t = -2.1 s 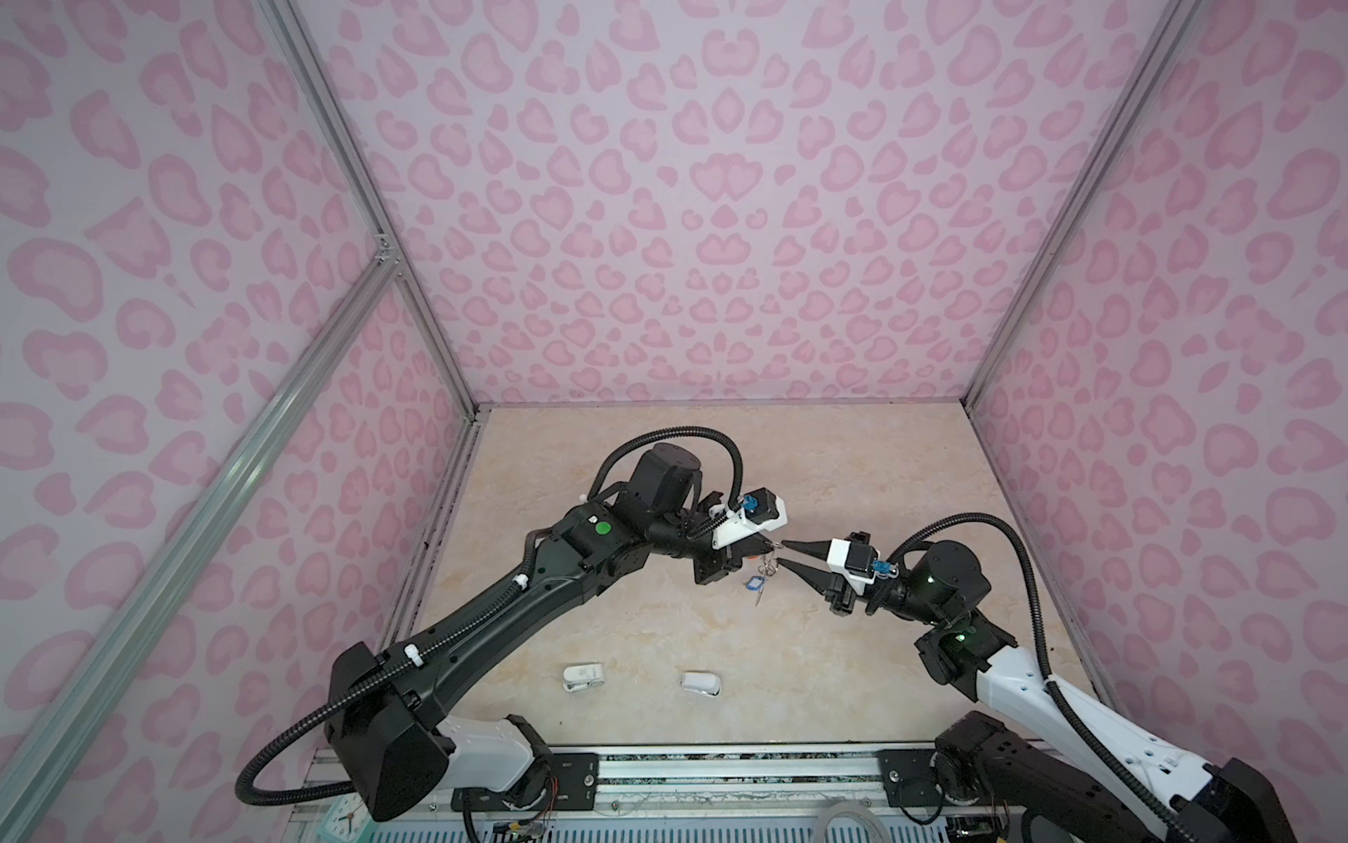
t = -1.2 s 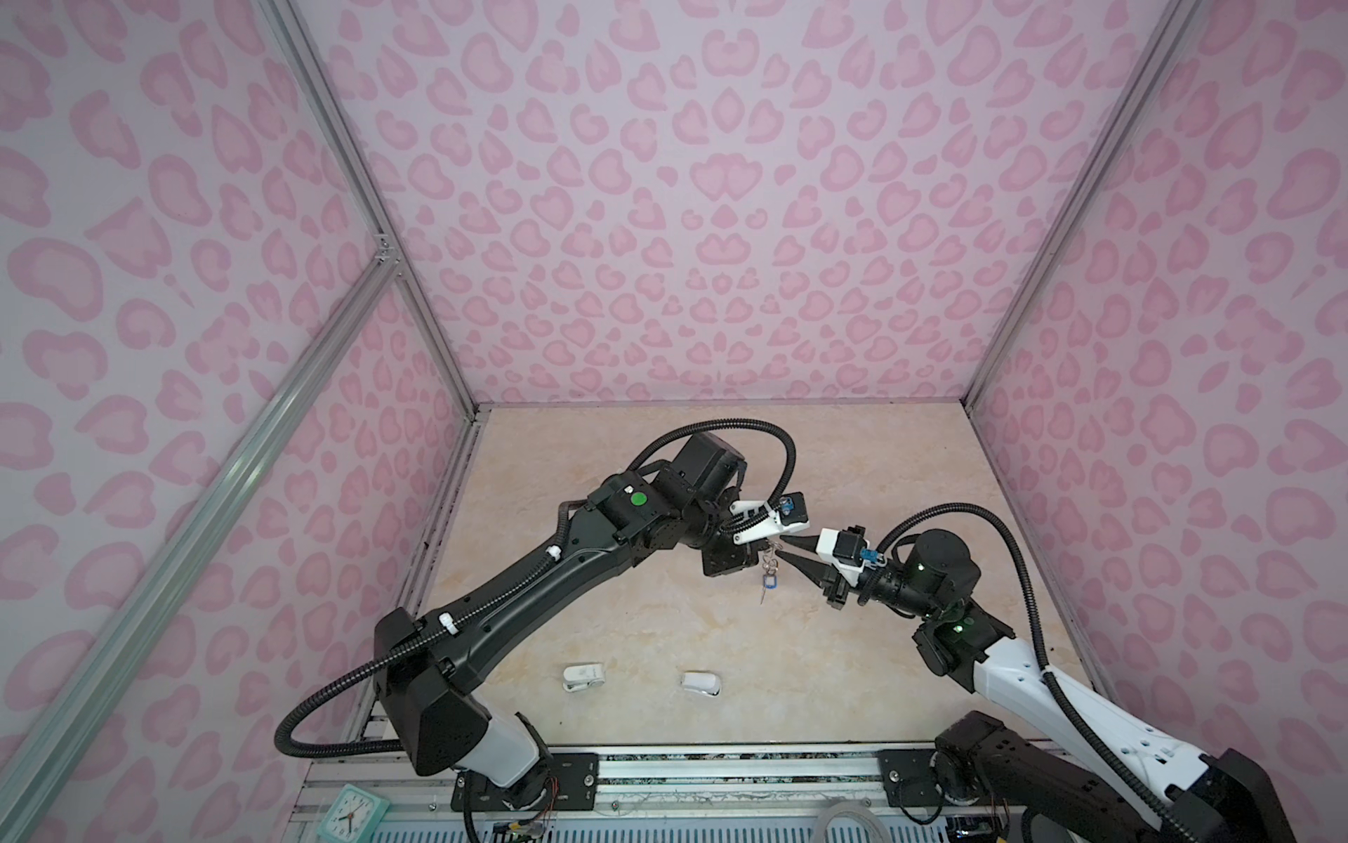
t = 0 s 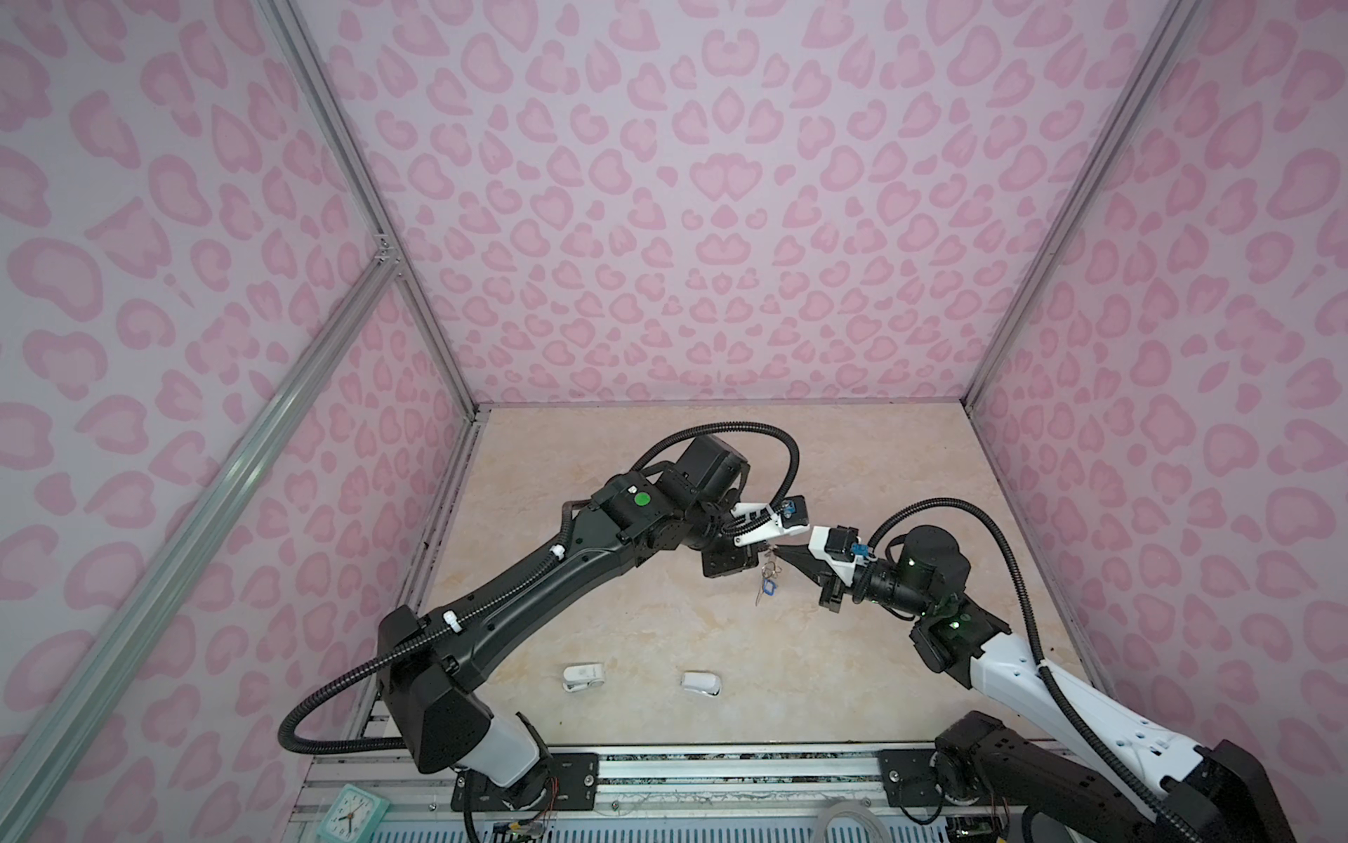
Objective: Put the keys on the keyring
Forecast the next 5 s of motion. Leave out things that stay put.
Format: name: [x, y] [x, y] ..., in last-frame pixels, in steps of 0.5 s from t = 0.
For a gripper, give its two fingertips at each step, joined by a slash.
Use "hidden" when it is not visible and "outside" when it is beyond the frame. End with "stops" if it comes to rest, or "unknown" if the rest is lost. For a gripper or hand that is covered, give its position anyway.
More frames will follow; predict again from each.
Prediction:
robot's left gripper: [764, 546]/[764, 548] [764, 547]/[764, 550] [756, 540]/[761, 560] [741, 528]/[746, 549] [761, 542]/[763, 557] [766, 546]/[766, 555] [769, 549]/[769, 550] [764, 529]/[764, 529] [766, 535]/[766, 535] stops
robot's right gripper: [775, 549]/[775, 548] [778, 546]/[778, 546] [783, 534]/[783, 533] [782, 541]/[782, 541] [777, 548]/[777, 547] [774, 550]/[774, 549] [772, 554]/[775, 539] [787, 539]/[796, 519] [782, 541]/[789, 525] [776, 542]/[781, 529] [790, 543]/[797, 526]

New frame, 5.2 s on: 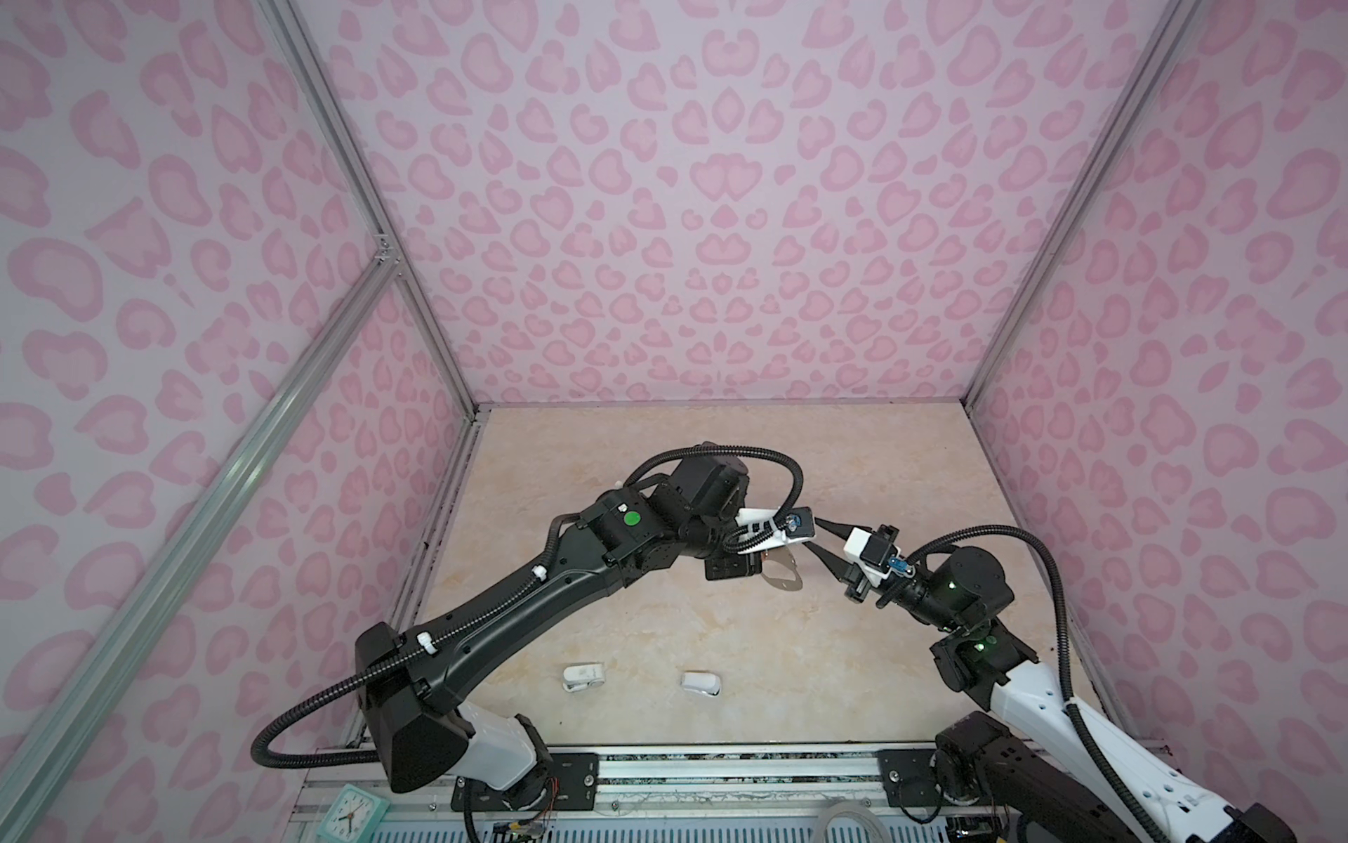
robot's right gripper: [801, 537]/[811, 520] [797, 537]/[804, 522] [782, 546]/[787, 532] [779, 541]/[780, 540] [783, 538]/[783, 537] [785, 530]/[785, 530] [786, 531]/[786, 530] [784, 534]/[784, 534] [783, 536]/[783, 535] [779, 542]/[781, 532] [786, 533]/[793, 515]

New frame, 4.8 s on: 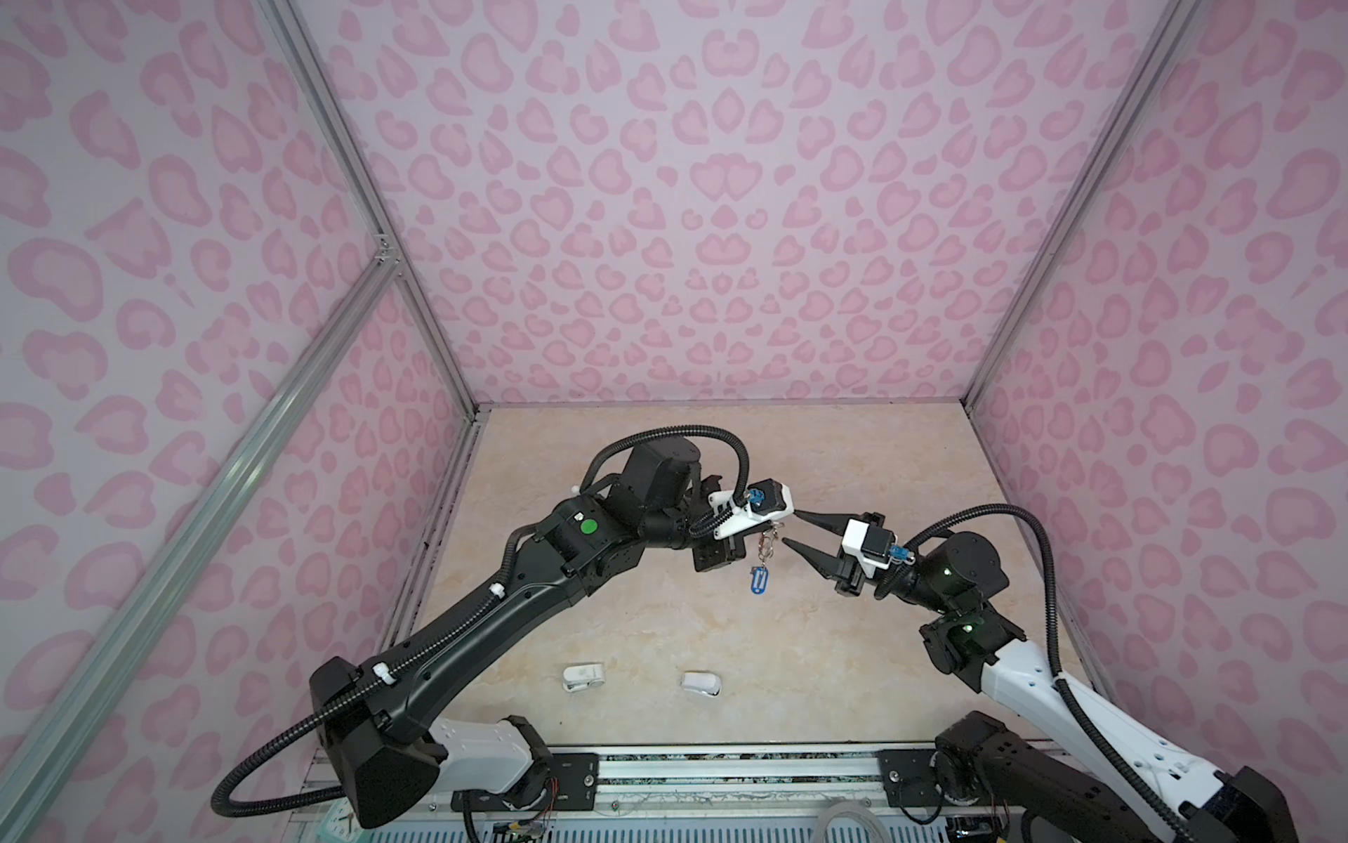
robot's left gripper: [769, 525]/[769, 526] [764, 532]/[764, 533] [769, 534]/[769, 534] [756, 515]/[761, 537] [761, 530]/[768, 554] [779, 529]/[786, 548] [758, 509]/[766, 531] [777, 501]/[783, 525] [785, 518]/[786, 524] [786, 513]/[786, 514] [772, 520]/[773, 520]

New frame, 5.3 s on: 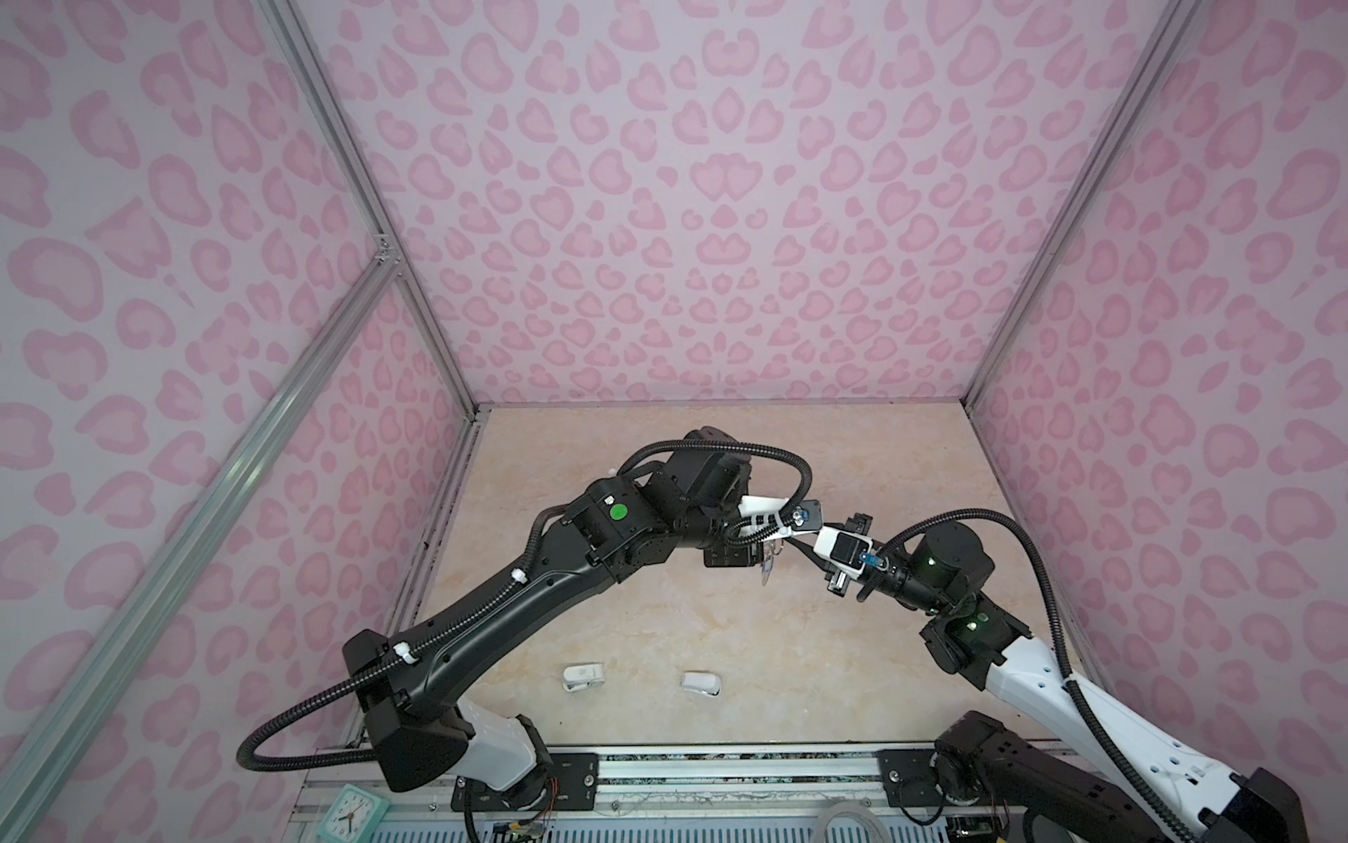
robot's left gripper: [772, 522]/[772, 523] [773, 525]/[773, 525] [770, 530]/[770, 531] [774, 534]/[774, 535] [772, 536]/[772, 537] [770, 538]/[770, 540] [774, 540]/[774, 540] [774, 541]/[774, 541] stops

